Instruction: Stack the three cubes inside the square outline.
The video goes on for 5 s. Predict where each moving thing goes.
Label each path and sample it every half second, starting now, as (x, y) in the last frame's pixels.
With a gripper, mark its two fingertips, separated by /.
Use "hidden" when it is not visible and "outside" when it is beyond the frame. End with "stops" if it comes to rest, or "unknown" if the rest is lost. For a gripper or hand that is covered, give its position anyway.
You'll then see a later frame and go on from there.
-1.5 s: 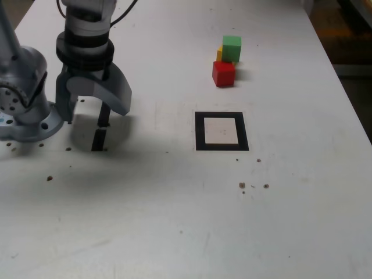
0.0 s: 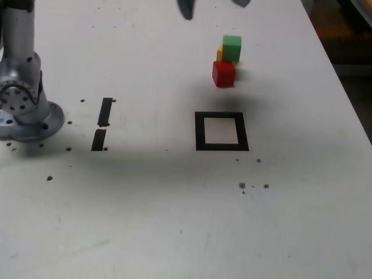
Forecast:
green cube: (231, 49) (229, 49) (226, 48) (223, 48) (191, 38) (167, 71) (162, 80) stops
gripper: (246, 19)/(195, 11) (248, 34)/(204, 24) (238, 54)/(210, 46) (231, 52)/(215, 48) (197, 37)/(184, 34) (163, 81)/(151, 78) (188, 87)/(147, 79) (213, 63)/(167, 55) (257, 67)/(216, 59) (239, 77)/(204, 68) (226, 81)/(209, 77)

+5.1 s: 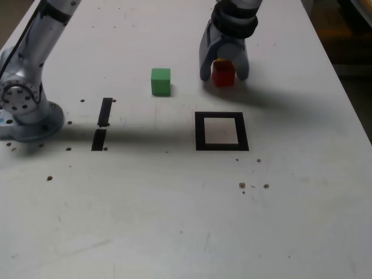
red cube: (224, 74) (222, 87) (220, 99) (217, 112) (220, 116) (221, 119) (223, 121) stops
yellow cube: (227, 56) hidden hidden hidden hidden hidden hidden hidden (227, 56) (226, 56) (216, 55)
gripper: (223, 80)/(209, 77) (214, 73)/(206, 71) (215, 98)/(205, 95) (215, 119)/(205, 117) (219, 123)/(207, 121) (244, 130)/(205, 122) (242, 102)/(191, 92) (254, 42)/(209, 29) (245, 65)/(211, 46) (223, 62)/(215, 58) (213, 52)/(207, 49)

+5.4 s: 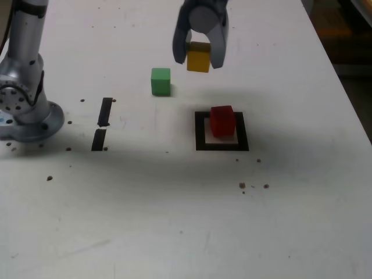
yellow cube: (199, 57) (213, 88) (221, 95) (221, 99) (225, 103) stops
gripper: (196, 62)/(188, 59) (210, 93)/(201, 92) (217, 101)/(209, 100) (225, 106)/(209, 104) (238, 112)/(212, 109) (255, 115)/(206, 107) (199, 52)/(149, 39) (182, 81)/(136, 70) (177, 98)/(140, 88) (157, 86)/(146, 83) (154, 67)/(148, 65)

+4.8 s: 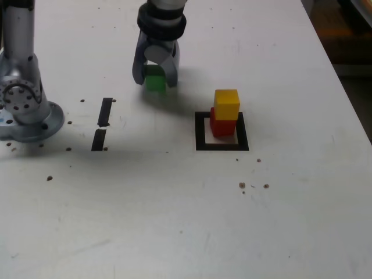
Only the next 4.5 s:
green cube: (155, 78) (179, 78) (203, 78) (222, 79) (225, 82) (227, 85) (230, 89) stops
gripper: (152, 82)/(145, 80) (163, 53)/(158, 52) (205, 65)/(199, 65) (215, 81)/(209, 80) (222, 88)/(213, 86) (246, 94)/(213, 86) (258, 93)/(206, 80) (198, 68)/(141, 54) (145, 110)/(92, 93) (118, 121)/(67, 104)

